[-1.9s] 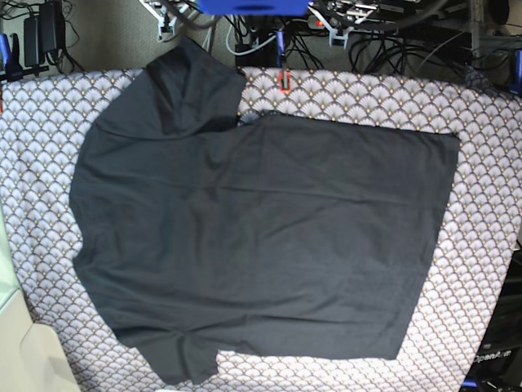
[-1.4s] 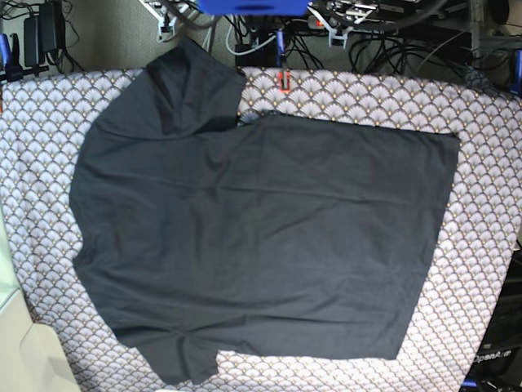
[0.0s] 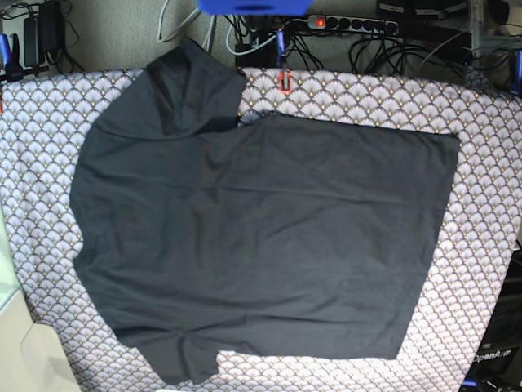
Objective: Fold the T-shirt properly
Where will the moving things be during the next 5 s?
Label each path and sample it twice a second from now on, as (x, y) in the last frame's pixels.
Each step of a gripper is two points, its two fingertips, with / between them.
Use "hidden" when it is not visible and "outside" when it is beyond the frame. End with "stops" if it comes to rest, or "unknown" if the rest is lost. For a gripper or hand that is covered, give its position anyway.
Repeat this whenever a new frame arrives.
robot's left gripper: outside outside (397, 31)/(391, 31) (410, 57)/(392, 56) (434, 67)/(416, 68) (432, 81)/(414, 83) (441, 87)/(423, 89) (441, 89)/(423, 91) (441, 86)/(423, 88) (451, 92)/(433, 94) (458, 96)/(440, 99)
robot's right gripper: outside outside (124, 34)/(117, 36) (185, 73)/(172, 79) (189, 92)/(173, 99) (151, 111)/(127, 117) (137, 98)/(116, 98) (150, 92)/(130, 92) (142, 96)/(140, 96) (131, 117)/(130, 117) (135, 105)/(133, 105)

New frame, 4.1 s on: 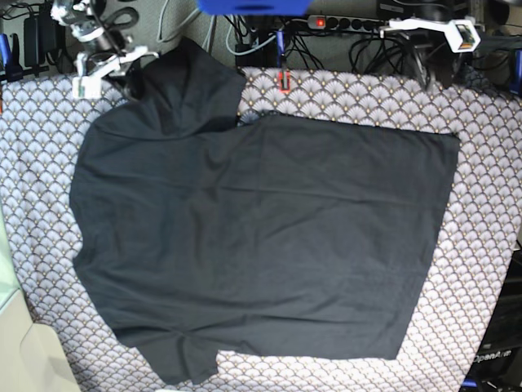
robot's left gripper: (441, 87)/(423, 89) (459, 98)/(441, 100) (458, 96)/(441, 99) (458, 96)/(441, 98) (458, 96)/(441, 98) (451, 97)/(434, 99) (476, 124)/(461, 129) (479, 131)/(452, 145) (457, 146)/(433, 158) (443, 148)/(442, 149) (445, 171)/(444, 172)
robot's right gripper: (140, 98)/(139, 98) (131, 117)/(130, 117) (135, 104)/(134, 104) (147, 91)/(142, 92) (150, 81)/(144, 81) (142, 82)/(141, 82) (139, 86)/(138, 86) (134, 88)/(133, 88) (133, 88)/(132, 88) (128, 107)/(127, 107) (118, 148)/(117, 148)

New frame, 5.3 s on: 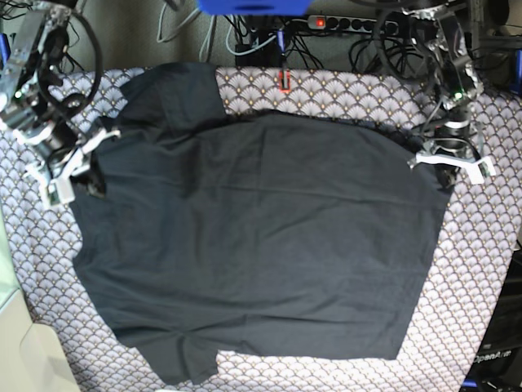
robot's left gripper: (443, 186)/(442, 187) (444, 184)/(443, 184) (444, 178)/(443, 179) (443, 168)/(442, 169) (443, 167)/(441, 167) (441, 167)/(440, 168) stops
robot's right gripper: (105, 190)/(103, 190) (106, 119)/(100, 121) (111, 103)/(105, 105) (123, 97)/(103, 102) (123, 80)/(102, 83) (155, 80)/(134, 86) (160, 91)/(139, 97) (157, 94)/(141, 99) (155, 96)/(139, 101) (156, 94)/(141, 98) (160, 87)/(145, 91)

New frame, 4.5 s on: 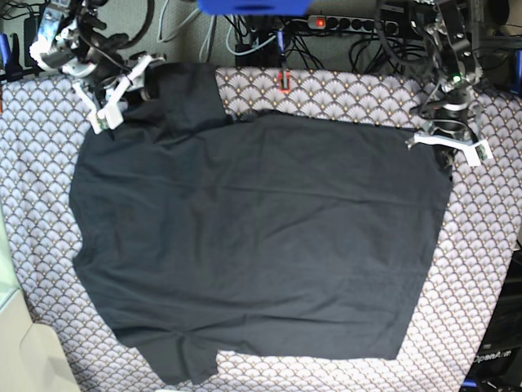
dark grey T-shirt: (247, 226) (247, 226) (247, 226) (248, 229) (248, 240) (248, 253) (247, 267) (247, 273) (246, 277) stops
robot's left gripper: (441, 167)/(440, 167) (441, 163)/(440, 164) (441, 163)/(440, 164) (446, 177)/(445, 177) (445, 205)/(444, 205) (439, 235)/(438, 236) (441, 253)/(440, 254) (436, 268)/(435, 268) (443, 282)/(442, 282) (430, 293)/(429, 293) (438, 292)/(437, 293)
robot's right gripper: (156, 94)/(141, 98) (160, 87)/(145, 91) (155, 93)/(154, 93) (141, 122)/(139, 122) (116, 189)/(115, 190) (138, 225)/(137, 225) (139, 266)/(138, 266) (143, 279)/(142, 279) (130, 289)/(128, 289) stops

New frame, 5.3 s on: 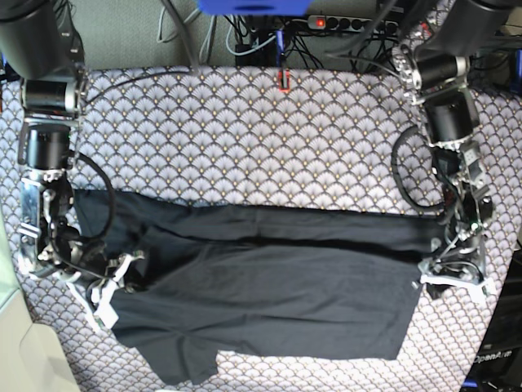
robot's left gripper: (446, 289)/(431, 298) (445, 261)/(422, 275) (445, 257)/(422, 270) (451, 242)/(426, 254) (453, 225)/(429, 238) (446, 221)/(424, 236) (434, 231)/(432, 232) (434, 228)/(433, 229) (434, 229)/(433, 230) (434, 229)/(433, 230) (435, 222)/(434, 223)
robot's right gripper: (141, 284)/(140, 285) (139, 281)/(138, 282) (144, 281)/(132, 285) (132, 236)/(109, 245) (131, 205)/(107, 215) (130, 187)/(106, 197) (130, 182)/(106, 192) (113, 198)/(89, 206) (98, 202)/(75, 205) (102, 199)/(80, 200) (96, 197)/(92, 197)

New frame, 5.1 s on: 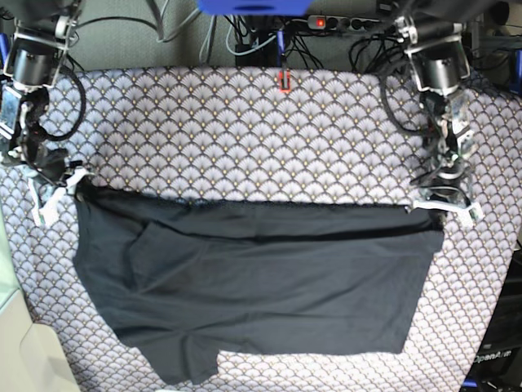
dark grey T-shirt: (247, 275) (252, 245) (256, 214) (252, 184) stops
robot's left gripper: (437, 219)/(435, 220) (449, 211)/(447, 211) (461, 154)/(460, 154) (459, 121)/(458, 122) (458, 121)/(457, 121) (458, 125)/(457, 126) (456, 123)/(455, 124) (458, 135)/(457, 135) (463, 141)/(461, 142) stops
robot's right gripper: (93, 196)/(89, 196) (89, 160)/(86, 161) (85, 117)/(81, 118) (73, 84)/(69, 84) (74, 83)/(70, 84) (74, 86)/(70, 86) (84, 90)/(65, 92) (62, 83)/(42, 82) (54, 95)/(32, 94) (61, 117)/(37, 119) (71, 119)/(47, 122)

